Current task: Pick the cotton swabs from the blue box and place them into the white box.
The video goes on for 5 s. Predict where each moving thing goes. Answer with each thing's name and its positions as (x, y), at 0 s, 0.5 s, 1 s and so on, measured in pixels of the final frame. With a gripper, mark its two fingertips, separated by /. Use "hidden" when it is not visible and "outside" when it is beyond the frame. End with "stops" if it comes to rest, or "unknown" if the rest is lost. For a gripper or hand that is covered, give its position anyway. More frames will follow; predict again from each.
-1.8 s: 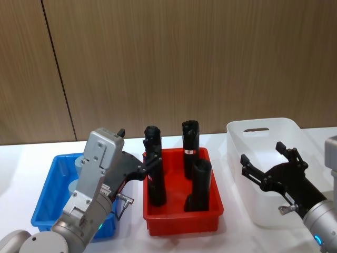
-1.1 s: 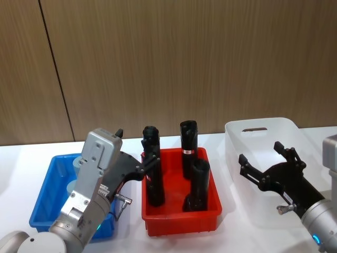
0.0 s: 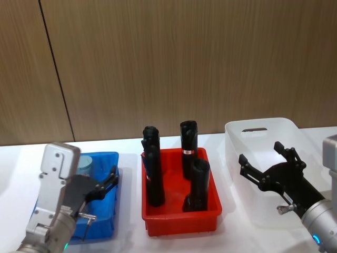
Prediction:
cotton swab jar with blue lid: hidden (80, 197) (80, 197) (80, 197) (80, 197) (80, 197) (80, 196) (81, 194) (82, 173) (92, 156) (110, 150)
robot's left gripper: (78, 162)/(114, 171) (55, 177)/(91, 180) (54, 187)/(88, 188) (56, 192)/(88, 192) (57, 192)/(87, 192) (61, 190)/(91, 191) (71, 190)/(93, 191) (72, 186)/(91, 187) (71, 167)/(91, 170) (83, 145)/(103, 152) (104, 136)/(123, 145)

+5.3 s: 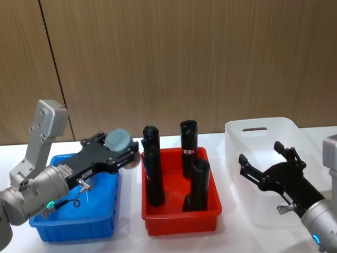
cotton swab jar with blue lid: (123, 149) (146, 159) (164, 171) (170, 177) stops
robot's left gripper: (118, 136)/(136, 147) (143, 144)/(158, 159) (166, 156)/(177, 174) (171, 162)/(181, 181) stops
robot's right gripper: (242, 156)/(276, 143) (242, 156)/(276, 143) (242, 156)/(276, 143) (242, 156)/(276, 143) (239, 157)/(272, 144) (227, 167)/(256, 148) (215, 182)/(239, 157) (200, 202)/(217, 171) (185, 204)/(200, 174) (177, 197)/(192, 169) (171, 199)/(186, 170)

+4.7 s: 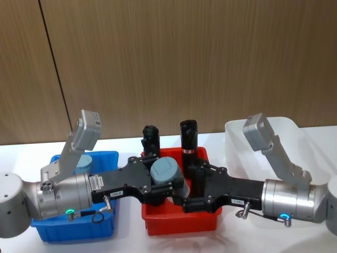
cotton swab jar with blue lid: (170, 179) (170, 179) (170, 179) (170, 179) (170, 177) (171, 175) (176, 173) (200, 160) (235, 142) (261, 137) (271, 160)
robot's right gripper: (174, 197)/(189, 169) (169, 200)/(184, 171) (167, 198)/(183, 170) (165, 199)/(181, 170) (166, 196)/(177, 176) (167, 194)/(177, 175) (173, 192)/(183, 173) (195, 179)/(207, 162) (230, 159)/(243, 145) (260, 147)/(275, 136) (270, 152)/(289, 139)

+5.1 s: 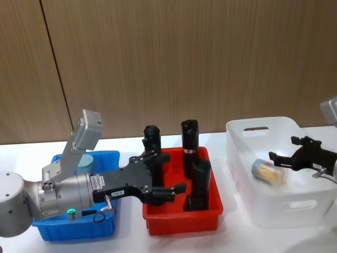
cotton swab jar with blue lid: (269, 172) (277, 164) stops
robot's left gripper: (168, 159)/(183, 188) (168, 159)/(183, 188) (167, 157)/(184, 185) (162, 152)/(183, 178) (155, 147)/(180, 171) (145, 142)/(174, 164) (134, 138)/(165, 156) (122, 135)/(156, 151) stops
robot's right gripper: (270, 153)/(290, 138) (267, 154)/(289, 137) (261, 156)/(284, 139) (249, 158)/(274, 141) (241, 158)/(270, 143) (241, 156)/(274, 143) (242, 156)/(276, 143) (242, 156)/(276, 143) (242, 156)/(276, 143) (235, 160)/(267, 147) (222, 169)/(251, 155)

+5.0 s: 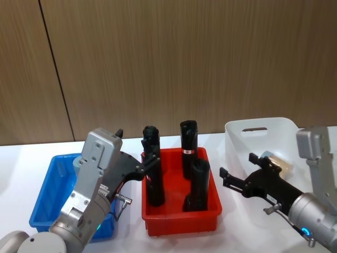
black garbage bag roll: (199, 188) (199, 188) (199, 188) (199, 188) (199, 188) (198, 186) (198, 181) (207, 160) (229, 129) (252, 118) (267, 124)
robot's right gripper: (222, 169)/(251, 155) (208, 179)/(233, 163) (199, 181)/(222, 164) (191, 179)/(214, 163) (185, 178)/(208, 163) (184, 174)/(201, 162) (187, 164)/(197, 158) (197, 138)/(206, 132) (224, 104)/(234, 100) (253, 90)/(264, 86) (262, 101)/(275, 97)

